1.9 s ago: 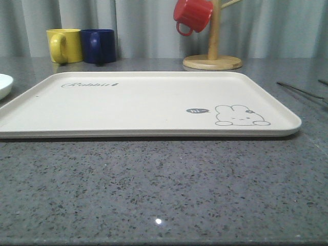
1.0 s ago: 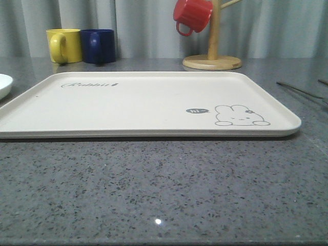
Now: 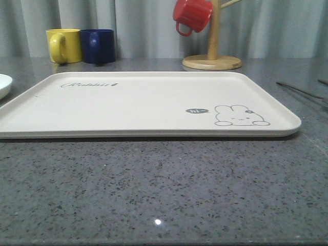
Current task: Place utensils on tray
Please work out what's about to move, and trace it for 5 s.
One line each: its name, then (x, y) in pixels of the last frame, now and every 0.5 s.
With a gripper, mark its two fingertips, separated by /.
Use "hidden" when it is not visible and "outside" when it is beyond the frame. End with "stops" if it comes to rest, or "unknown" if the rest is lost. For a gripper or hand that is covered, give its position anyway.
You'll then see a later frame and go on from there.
white plate: (4, 86) (4, 86) (4, 86) (6, 84) (36, 59) (62, 62) (77, 92) (80, 95) stops
robot's left gripper: outside outside outside outside outside outside outside/(7, 27) outside outside outside outside

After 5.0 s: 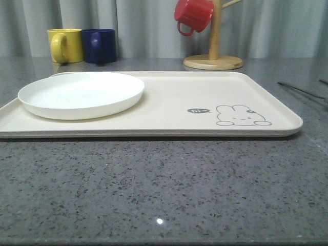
metal fork: (306, 93) (306, 93) (306, 93) (306, 93) (304, 93) (294, 59) (214, 87) (185, 99) (188, 101) stops
robot's right gripper: outside outside (327, 57)/outside (299, 84)/(319, 86) (302, 89)/(304, 89) (281, 51)/(283, 51) (180, 65)/(182, 66) (173, 83)/(177, 85) (173, 68)/(197, 74) (270, 48)/(296, 48) outside

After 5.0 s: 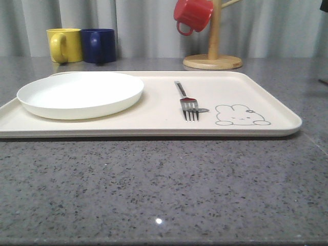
metal chopsticks: (324, 82) (324, 82) (323, 82) (299, 62) (260, 64) (224, 89) (225, 94) (226, 100) stops
robot's right gripper: outside outside outside outside (232, 49)/(240, 50) (210, 85)/(217, 86) (204, 81)/(227, 86) (291, 33)/(318, 30) outside outside outside

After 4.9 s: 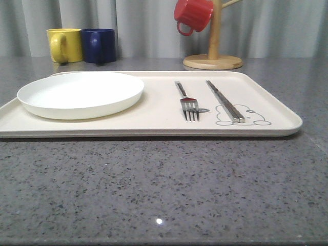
metal spoon: hidden hidden (255, 85) (254, 88) (252, 93) (250, 98) stops
robot's right gripper: outside outside (254, 51)/(257, 51) (236, 85)/(239, 86) (229, 84)/(246, 86) (275, 21)/(275, 21) outside outside outside outside outside

